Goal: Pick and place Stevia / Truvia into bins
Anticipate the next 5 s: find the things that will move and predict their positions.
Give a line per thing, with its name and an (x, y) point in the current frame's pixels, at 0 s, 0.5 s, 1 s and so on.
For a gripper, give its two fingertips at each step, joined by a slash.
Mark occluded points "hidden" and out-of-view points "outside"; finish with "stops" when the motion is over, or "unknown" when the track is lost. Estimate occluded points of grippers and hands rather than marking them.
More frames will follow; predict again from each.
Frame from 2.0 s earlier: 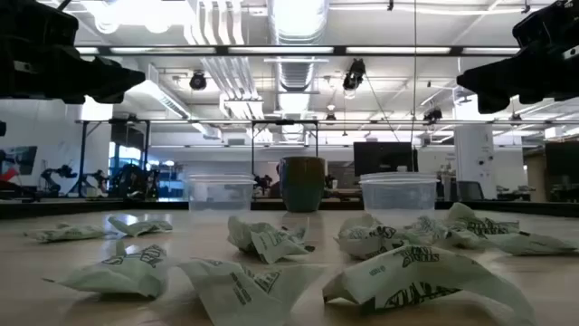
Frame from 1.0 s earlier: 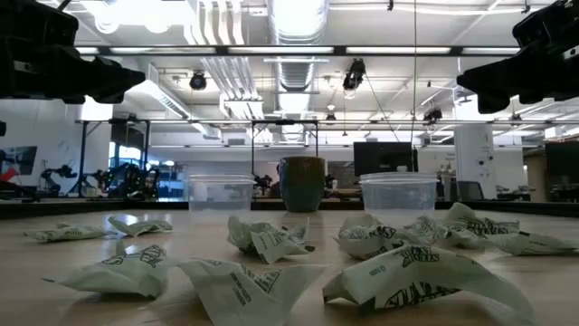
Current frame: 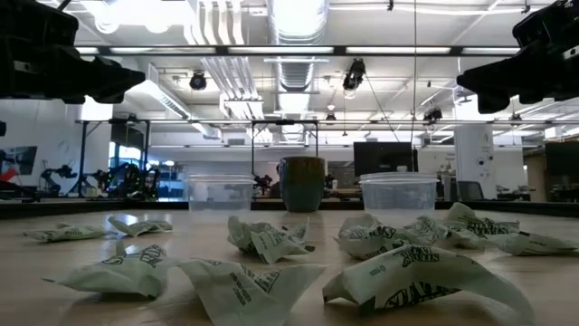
robot's left gripper: (142, 90)/(131, 89) (142, 90)/(131, 89) (142, 90)/(131, 89) (142, 90)/(131, 89) (142, 90)/(131, 89) (145, 73)/(135, 62) (141, 60)/(128, 48) (149, 90)/(132, 76) (106, 164)/(85, 157) (109, 172)/(89, 170) (111, 176)/(90, 175)
robot's right gripper: (462, 78)/(458, 81) (462, 78)/(458, 81) (462, 78)/(458, 81) (462, 78)/(458, 81) (462, 70)/(457, 72) (462, 25)/(457, 31) (456, 47)/(452, 51) (449, 79)/(444, 82) (449, 90)/(444, 93) (452, 84)/(447, 87) (452, 83)/(447, 87)

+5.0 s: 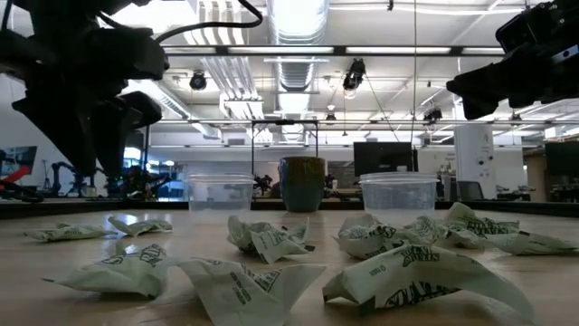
pale green stevia packet: (80, 229) (78, 224) (72, 224) (82, 184) (205, 97) (225, 156) (216, 209) (214, 216) stops
pale green stevia packet: (70, 234) (67, 234) (64, 234) (74, 218) (72, 235) stops
robot's left gripper: (111, 176)/(90, 175) (89, 225)/(61, 230) (71, 229)/(62, 231) (97, 178)/(96, 178) (221, 98)/(221, 98) (231, 159)/(231, 159) (233, 142)/(230, 147) (216, 84)/(211, 84) (201, 96)/(196, 97) (195, 80)/(188, 79) (194, 78)/(187, 76)
robot's right gripper: (452, 83)/(447, 87) (452, 84)/(447, 88) (452, 85)/(447, 89) (452, 85)/(447, 89) (452, 85)/(446, 89) (452, 86)/(447, 89) (464, 77)/(456, 81) (473, 63)/(463, 67) (495, 107)/(482, 111) (478, 182)/(469, 182) (468, 194)/(461, 193)

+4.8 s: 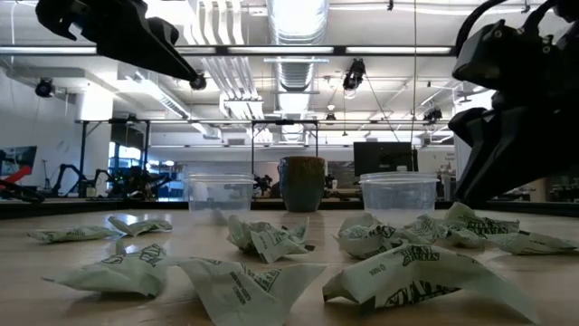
pale green stevia packet: (479, 223) (479, 223) (479, 223) (446, 167) (412, 127) (396, 173) (396, 205) (396, 210) stops
robot's left gripper: (194, 78)/(188, 77) (192, 83)/(185, 82) (192, 85)/(186, 84) (193, 84)/(186, 83) (193, 84)/(186, 83) (193, 85)/(186, 85) (179, 90)/(170, 87) (129, 146)/(114, 142) (121, 204)/(104, 208) (134, 209)/(119, 213) (134, 212)/(119, 216)
robot's right gripper: (468, 201)/(461, 199) (470, 205)/(462, 203) (473, 220)/(465, 217) (458, 202)/(457, 202) (402, 127)/(402, 127) (391, 151)/(391, 151) (392, 137)/(389, 133) (406, 120)/(400, 117) stops

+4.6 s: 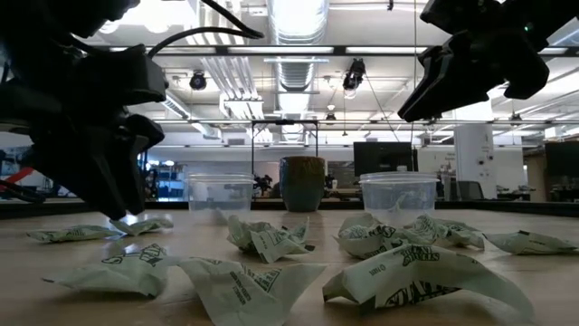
pale green stevia packet: (141, 225) (146, 225) (150, 225) (155, 225) (158, 225) (161, 225) (162, 222) (188, 187) (210, 169) (233, 152) (223, 213)
robot's left gripper: (133, 210)/(118, 215) (132, 214)/(117, 219) (131, 217)/(116, 222) (136, 234)/(121, 240) (144, 217)/(130, 223) (153, 219)/(137, 225) (147, 228)/(146, 229) (192, 163)/(191, 163) (229, 138)/(229, 138) (230, 155)/(230, 155) (217, 150)/(214, 152)
robot's right gripper: (405, 119)/(401, 117) (405, 119)/(401, 117) (405, 119)/(401, 117) (405, 119)/(402, 118) (405, 119)/(402, 118) (405, 120)/(402, 118) (405, 121)/(403, 120) (406, 122)/(403, 120) (406, 123)/(404, 122) (406, 123)/(404, 122) (421, 120)/(415, 121)

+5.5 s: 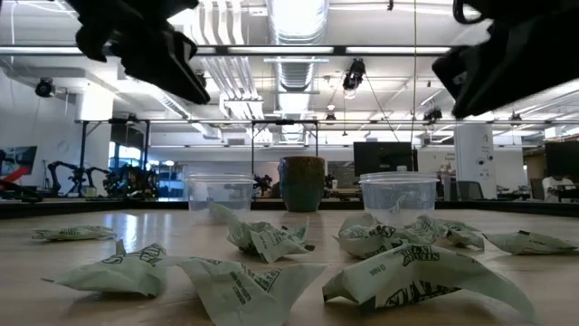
pale green stevia packet: (442, 229) (442, 229) (441, 229) (437, 223) (422, 191) (407, 160) (394, 141) (391, 170) (398, 203) (400, 209) (400, 209)
robot's left gripper: (205, 100)/(202, 101) (203, 96)/(199, 96) (204, 95)/(199, 95) (204, 95)/(200, 95) (204, 96)/(199, 96) (203, 97)/(199, 97) (204, 97)/(200, 97) (204, 97)/(200, 97) (167, 106)/(161, 103) (103, 143)/(93, 139) (58, 201)/(48, 199)
robot's right gripper: (466, 120)/(455, 122) (459, 194)/(443, 190) (450, 219)/(431, 212) (450, 233)/(439, 227) (443, 216)/(442, 215) (409, 144)/(408, 143) (393, 143)/(393, 142) (395, 157)/(395, 154) (402, 130)/(399, 126) (409, 126)/(406, 123) (411, 128)/(408, 125)

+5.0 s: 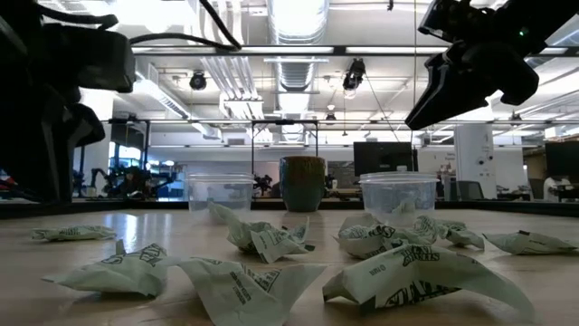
pale green stevia packet: (74, 233) (78, 232) (84, 233) (89, 228) (139, 198) (201, 163) (225, 151) (230, 200) stops
robot's left gripper: (58, 201)/(48, 199) (55, 233)/(44, 235) (64, 230)/(51, 232) (61, 231)/(60, 231) (161, 163)/(161, 163) (213, 143)/(213, 143) (213, 158)/(213, 158) (218, 153)/(216, 156) (219, 141)/(217, 144) stops
robot's right gripper: (411, 128)/(408, 125) (410, 127)/(407, 125) (410, 127)/(408, 125) (409, 127)/(408, 125) (409, 127)/(408, 125) (409, 127)/(408, 125) (410, 128)/(409, 126) (412, 129)/(410, 127) (452, 118)/(444, 120) (575, 117)/(556, 124) outside

